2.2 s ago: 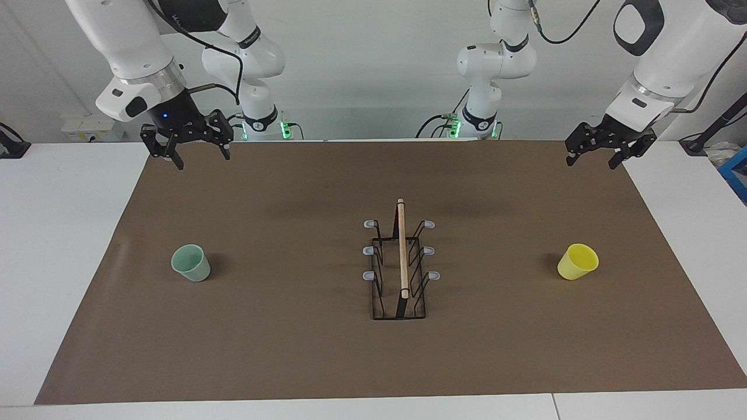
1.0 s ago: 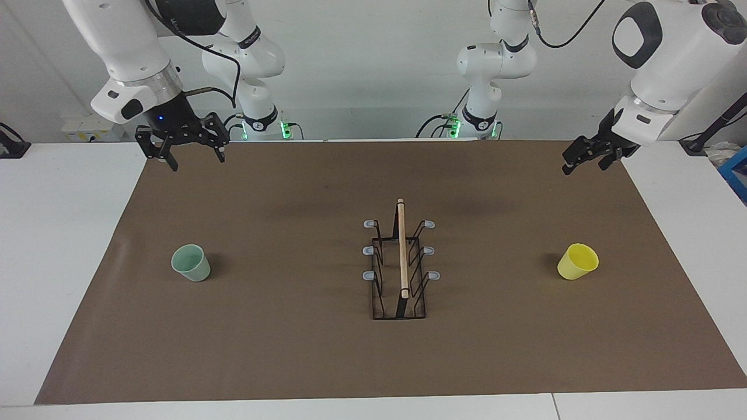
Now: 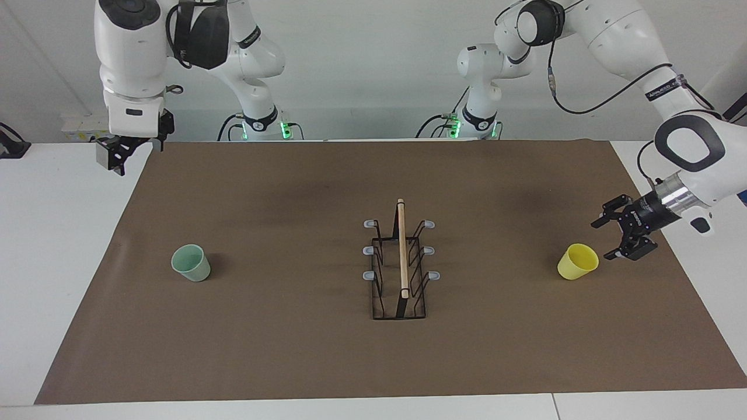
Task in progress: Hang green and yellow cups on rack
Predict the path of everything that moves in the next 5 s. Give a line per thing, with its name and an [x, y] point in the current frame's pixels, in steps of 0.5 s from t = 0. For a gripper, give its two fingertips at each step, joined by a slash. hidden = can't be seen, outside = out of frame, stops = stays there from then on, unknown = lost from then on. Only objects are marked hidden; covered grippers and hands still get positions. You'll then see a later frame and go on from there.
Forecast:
green cup: [190, 262] [190, 262] [190, 262] [190, 262] [190, 262] [190, 262] [190, 262] [188, 261] [189, 253] [190, 245] [204, 225]
yellow cup: [578, 261] [578, 261] [578, 261] [576, 262] [568, 264] [575, 262] [587, 254] [580, 236] [542, 228] [501, 221] [457, 218]
robot's left gripper: [607, 255]/[595, 226] [618, 279]/[598, 251] [593, 278]/[571, 252] [582, 278]/[558, 253] [575, 283]/[553, 260] [584, 290]/[568, 274] [596, 281]/[584, 266] [588, 262]/[587, 249] [546, 245]/[558, 237] [494, 241]/[512, 237] [448, 233]/[467, 234]
robot's right gripper: [120, 172]/[156, 150] [123, 185]/[140, 156] [176, 240]/[176, 209] [205, 268]/[202, 239] [213, 276]/[212, 249] [209, 281]/[207, 255] [196, 283]/[194, 258] [190, 284]/[187, 262] [184, 279]/[184, 261] [193, 268]/[200, 249] [203, 244]/[217, 227]

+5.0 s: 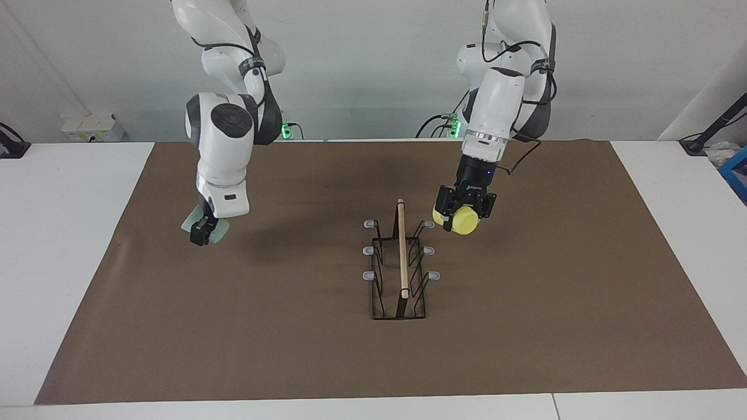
green cup: [204, 225] [220, 190] [226, 189] [262, 188] [325, 179] [345, 194] [360, 199] [366, 208] [370, 213] [374, 212] [376, 217]
yellow cup: [456, 218] [446, 228] [432, 224] [432, 224] [426, 233] stops
robot's left gripper: [448, 233]/[467, 234] [437, 244]/[456, 245] [420, 238]/[439, 239] [418, 232]/[442, 231] [416, 221]/[447, 218] [473, 218]/[507, 217] [544, 188]/[582, 190] [580, 158]/[621, 162] [584, 157]/[626, 160] [581, 154]/[623, 157] [579, 150]/[621, 153]
robot's right gripper: [203, 244]/[217, 227] [215, 209]/[235, 192] [224, 213]/[243, 193] [263, 210]/[282, 191] [336, 198]/[353, 178] [359, 216]/[375, 197] [366, 216]/[382, 196] [372, 228]/[387, 209] [374, 230]/[389, 211] stops

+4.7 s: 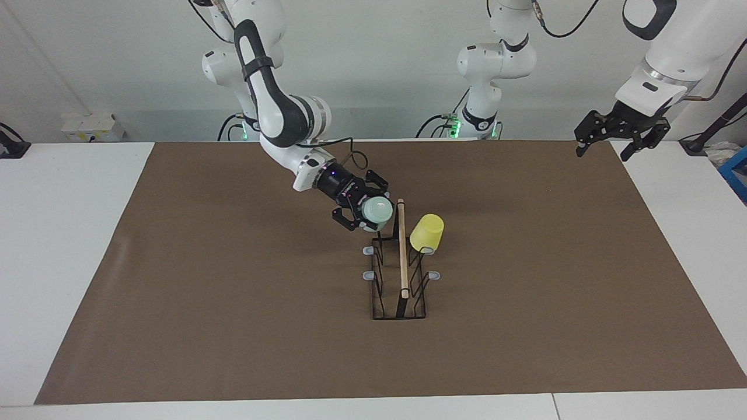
green cup: [376, 212] [377, 221] [375, 229] [374, 231] stops
robot's right gripper: [379, 231]/[395, 211] [381, 232]/[396, 213] [380, 243]/[393, 224] [379, 244]/[393, 223] [370, 246]/[391, 220] [365, 223]/[390, 198] [327, 233]/[350, 212] [302, 235]/[316, 208] [262, 210]/[277, 179] [215, 204]/[244, 177] [218, 185]/[254, 167]

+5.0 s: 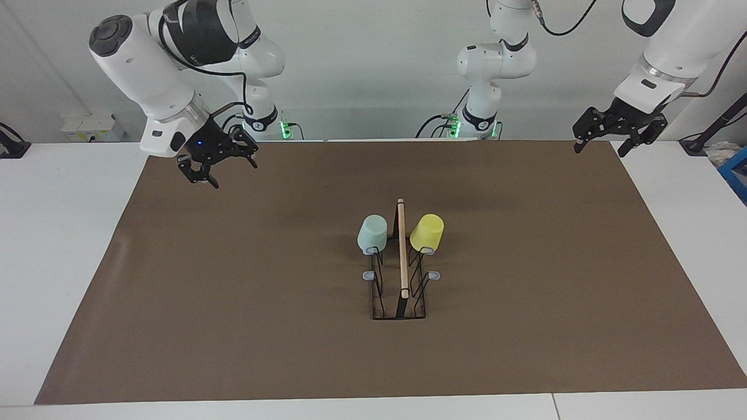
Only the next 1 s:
robot's right gripper: [218, 185]/[253, 167] [183, 189]/[222, 176] [176, 187]/[219, 183]

